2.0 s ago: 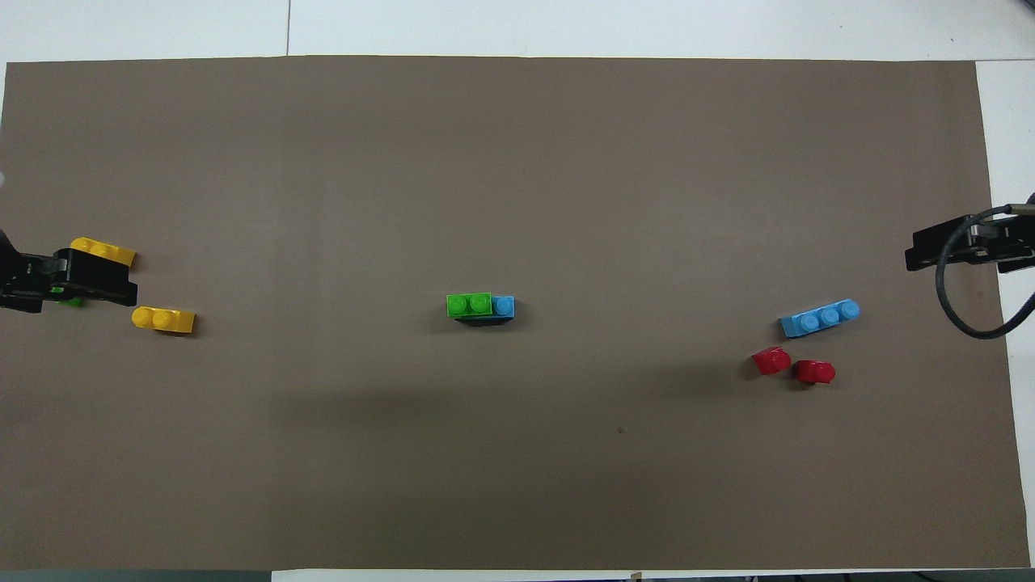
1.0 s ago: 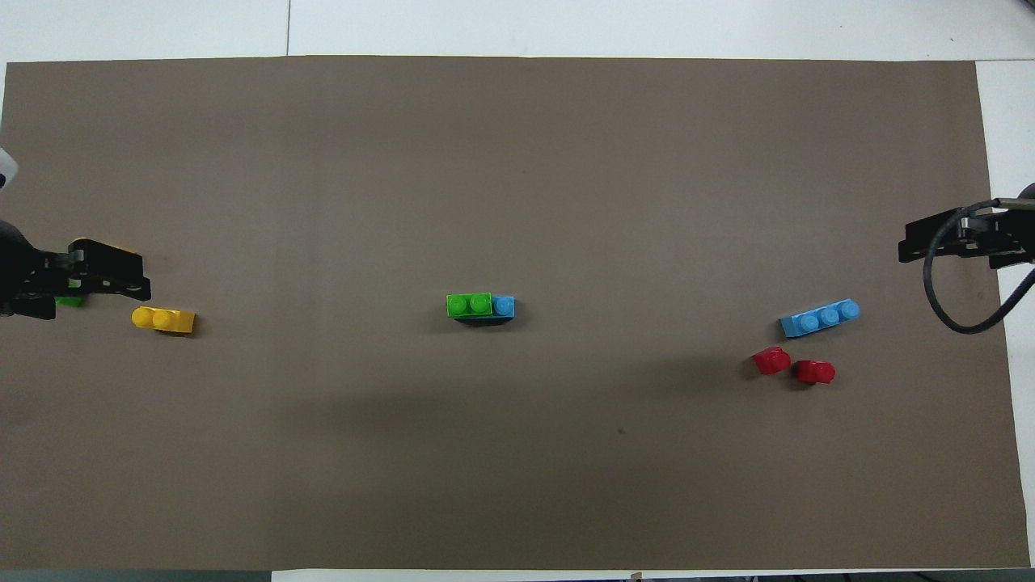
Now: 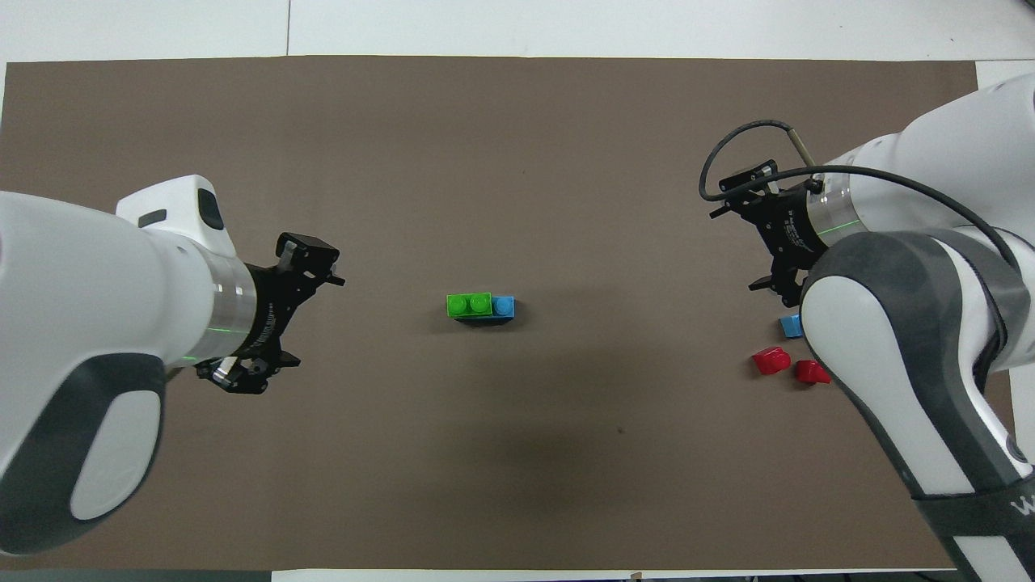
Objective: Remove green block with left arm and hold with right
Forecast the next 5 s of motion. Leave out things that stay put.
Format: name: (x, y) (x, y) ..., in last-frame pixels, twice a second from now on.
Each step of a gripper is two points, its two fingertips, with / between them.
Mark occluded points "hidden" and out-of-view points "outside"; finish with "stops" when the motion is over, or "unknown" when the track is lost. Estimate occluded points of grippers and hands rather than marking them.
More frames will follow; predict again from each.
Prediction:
robot's left gripper: (337, 279)/(297, 353) (413, 284)/(398, 357) (436, 275)/(435, 341) (439, 264)/(443, 327) (452, 267)/(457, 327) (453, 268)/(459, 327) (453, 270)/(458, 329) (452, 272)/(458, 330) (453, 272)/(458, 330) (454, 270)/(459, 328) (459, 288)/(461, 310)
robot's right gripper: (749, 280)/(715, 214) (669, 281)/(647, 216) (637, 291)/(618, 230) (579, 298)/(563, 238) (543, 297)/(539, 238) (534, 299)/(534, 240) (522, 321)/(519, 263) (514, 333)/(511, 276) (506, 324)/(506, 286) (506, 315)/(506, 294) (508, 310)/(508, 290)

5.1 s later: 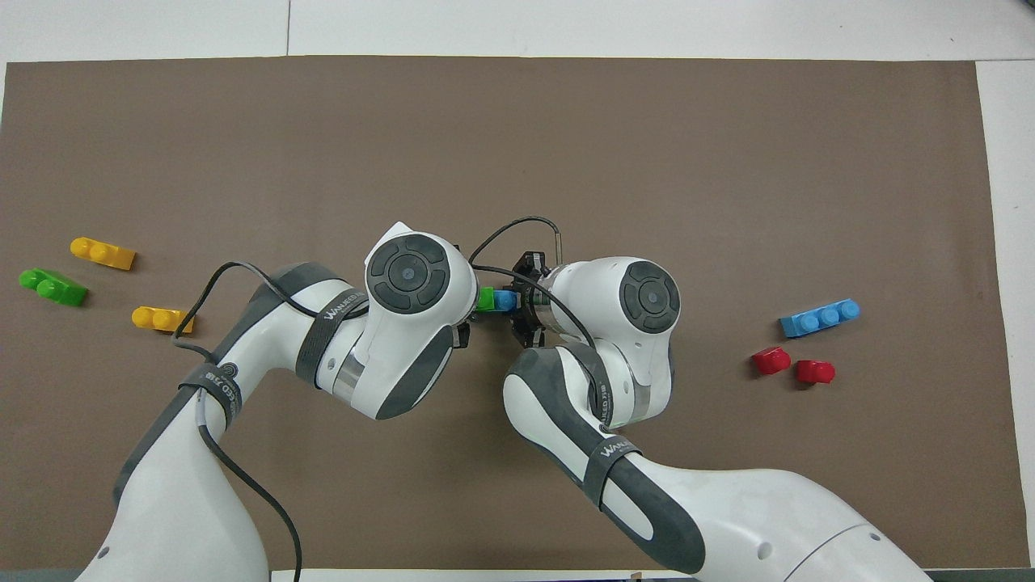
green block: (472, 297) (462, 290) (422, 277) (338, 265) (255, 259) (204, 259) (202, 255) (209, 257) stops
long blue block: (485, 301) (484, 301) (488, 292) (555, 257) (686, 244) (769, 250) (753, 254) (747, 262) stops
robot's left gripper: (460, 289)/(461, 309) (457, 285)/(459, 306) (416, 269)/(418, 292) (329, 252)/(327, 275) (230, 243)/(221, 265) (194, 242)/(183, 261) (203, 235)/(193, 253) (207, 239)/(196, 256) (213, 231)/(190, 262) (205, 205)/(166, 252) (190, 206)/(136, 250)
robot's right gripper: (508, 310)/(508, 290) (506, 307)/(507, 286) (506, 309)/(506, 288) (564, 264)/(562, 242) (745, 241)/(741, 218) (781, 261)/(777, 239) (769, 262)/(765, 241) (765, 271)/(762, 250) (768, 280)/(759, 230) (833, 263)/(810, 203) (915, 246)/(861, 195)

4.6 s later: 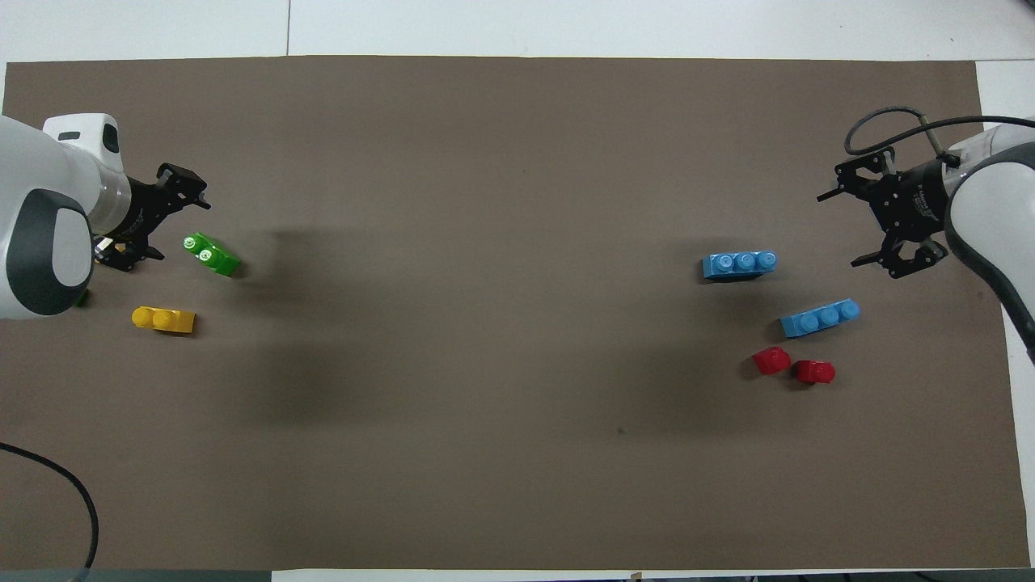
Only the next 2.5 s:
robot's left gripper: (200, 203)/(157, 250) (182, 214)/(120, 253) (144, 272)/(60, 288) (137, 279)/(50, 294) stops
robot's right gripper: (854, 258)/(822, 199) (948, 244)/(883, 201) (981, 267)/(897, 255) (989, 263)/(902, 253) (1000, 232)/(914, 221) (1006, 227)/(919, 217)

